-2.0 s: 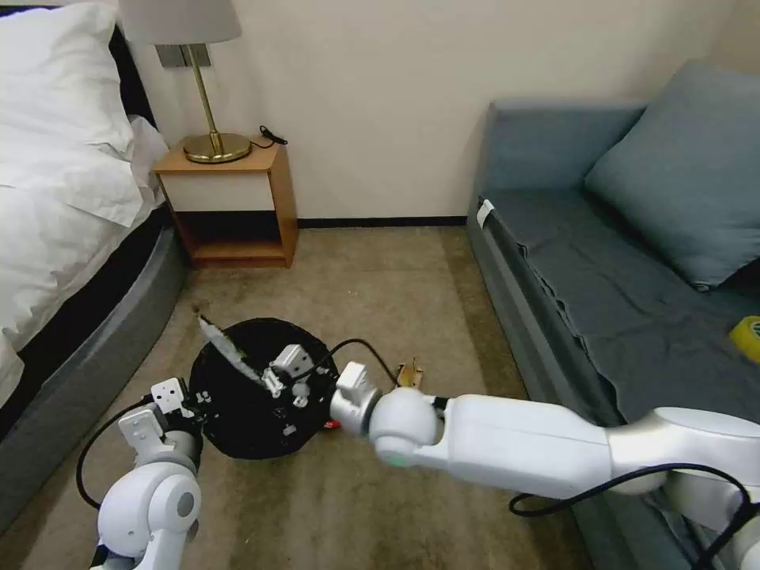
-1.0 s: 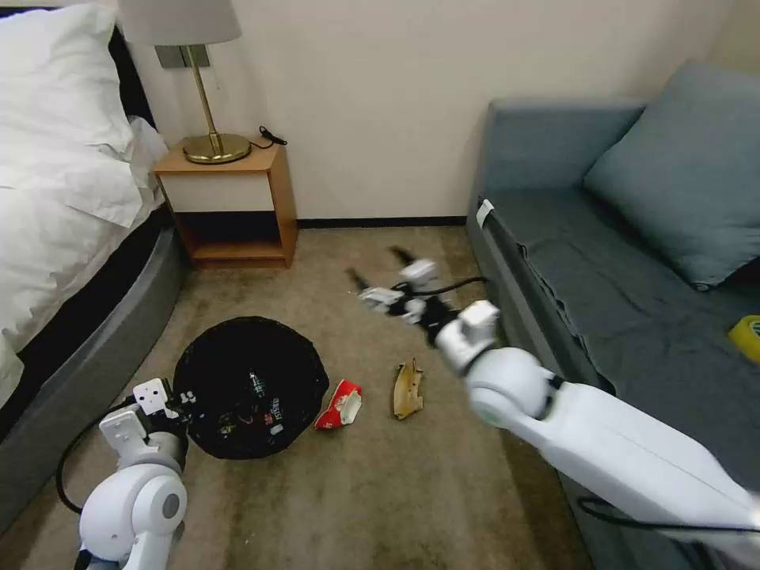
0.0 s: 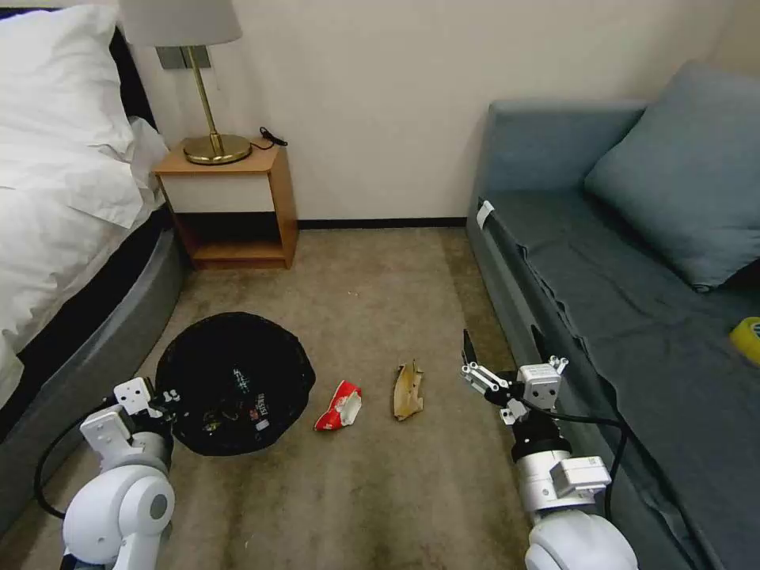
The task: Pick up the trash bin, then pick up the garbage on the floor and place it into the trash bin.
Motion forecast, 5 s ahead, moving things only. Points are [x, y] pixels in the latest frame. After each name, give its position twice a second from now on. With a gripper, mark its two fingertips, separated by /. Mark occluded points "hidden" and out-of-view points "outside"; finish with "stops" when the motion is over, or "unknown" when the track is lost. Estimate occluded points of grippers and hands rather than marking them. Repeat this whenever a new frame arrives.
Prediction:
crumpled brown paper bag: [407, 389] [409, 416] [411, 437] [411, 437] [411, 437] [411, 437] [412, 437] [413, 432] [413, 424] [351, 364] [273, 347]
red and white wrapper: [341, 406] [339, 433] [337, 455] stops
robot's right gripper: [534, 330]/[468, 335] [516, 330]/[453, 337] [486, 327]/[430, 336] [458, 377]/[414, 381] [448, 417]/[409, 424] [430, 418]/[393, 428] [438, 422]/[402, 432] [428, 427]/[408, 433] [418, 426]/[418, 426] [405, 356]/[405, 356] [248, 354]/[248, 354]

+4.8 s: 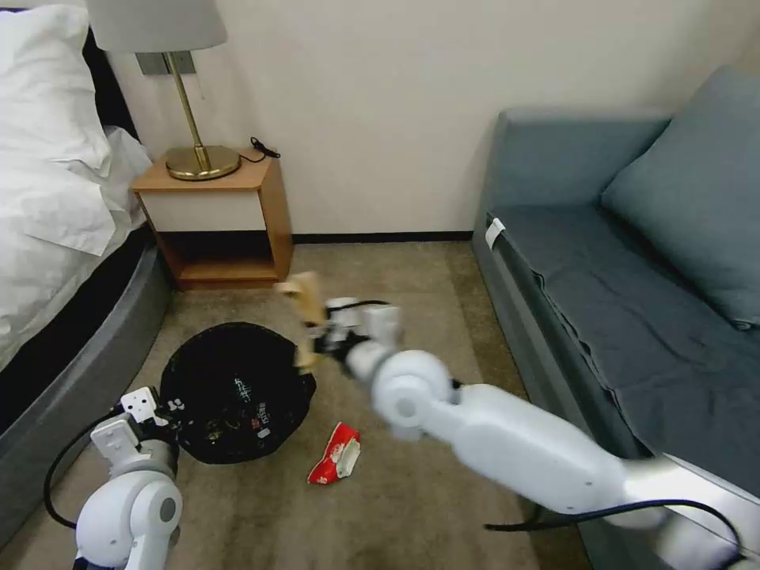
trash bin with black liner: [237, 392] [240, 391] [238, 390] [230, 390] [225, 392] [221, 394] [219, 395] [218, 394] [217, 393] [220, 392] [235, 393]
black and silver wrapper: [245, 410] [243, 410] [241, 410] [237, 409] [233, 411] [228, 413] [226, 413] [225, 412] [225, 411] [228, 411] [242, 411]
crumpled brown paper bag: [305, 319] [242, 382] [252, 406] [252, 396] [248, 398] [244, 399] [242, 400] [242, 399] [241, 398] [244, 398] [258, 399]
red and white wrapper: [337, 455] hidden hidden [337, 455] [337, 455] [337, 455] [339, 451] [341, 444] [344, 437] [352, 386] [339, 317]
robot's left gripper: [173, 397]/[174, 396] [178, 395]/[179, 394] [177, 395]/[178, 394] [164, 394]/[165, 394] [158, 399]/[159, 399] [154, 402]/[155, 401] [154, 404]/[155, 403] [152, 402]/[153, 402] [152, 400]/[154, 400] [153, 398]/[155, 398] [170, 398]/[172, 397]
robot's right gripper: [307, 325]/[307, 325] [249, 383]/[240, 386] [267, 370]/[229, 384] [363, 328]/[316, 336] [372, 431]/[331, 446] [366, 452]/[326, 469] [371, 454]/[333, 471] [369, 451]/[345, 460] [359, 444]/[356, 445] [378, 394]/[378, 394] [364, 311]/[364, 311]

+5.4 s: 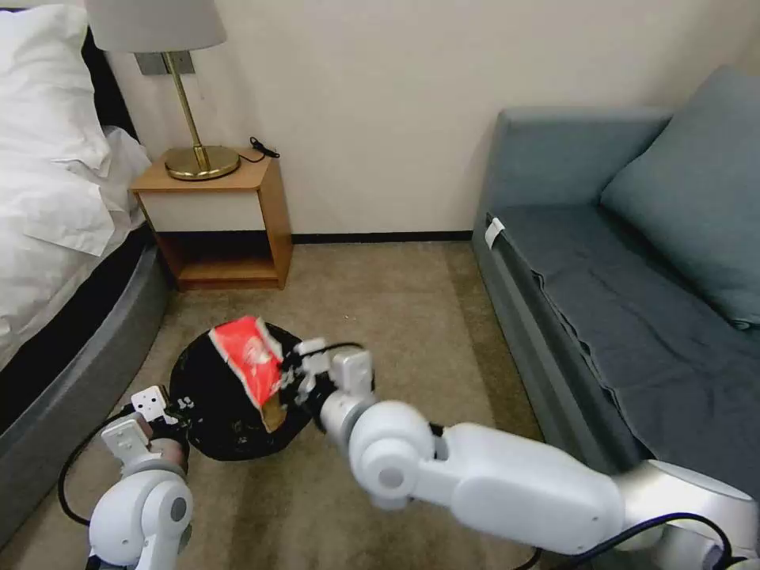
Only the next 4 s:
trash bin with black liner: [245, 391] [251, 395] [255, 407] [258, 423] [264, 425] stops
black and silver wrapper: [251, 410] [254, 413] [260, 422] [264, 433] stops
crumpled brown paper bag: [267, 398] [273, 400] [279, 408] [283, 419] stops
red and white wrapper: [251, 360] [268, 395] [279, 423] [280, 437] stops
robot's left gripper: [182, 394]/[183, 394] [185, 394]/[186, 393] [196, 416]/[197, 415] [205, 440]/[206, 439] [190, 424]/[208, 412] [172, 365]/[223, 357] [179, 355]/[238, 354] [195, 354]/[254, 354] [187, 358]/[248, 357]
robot's right gripper: [285, 362]/[285, 362] [276, 386]/[257, 393] [323, 347]/[277, 359] [334, 344]/[283, 356] [343, 343]/[293, 354] [400, 282]/[349, 287] [557, 247]/[486, 254] [571, 311]/[499, 311] [548, 332]/[479, 333]

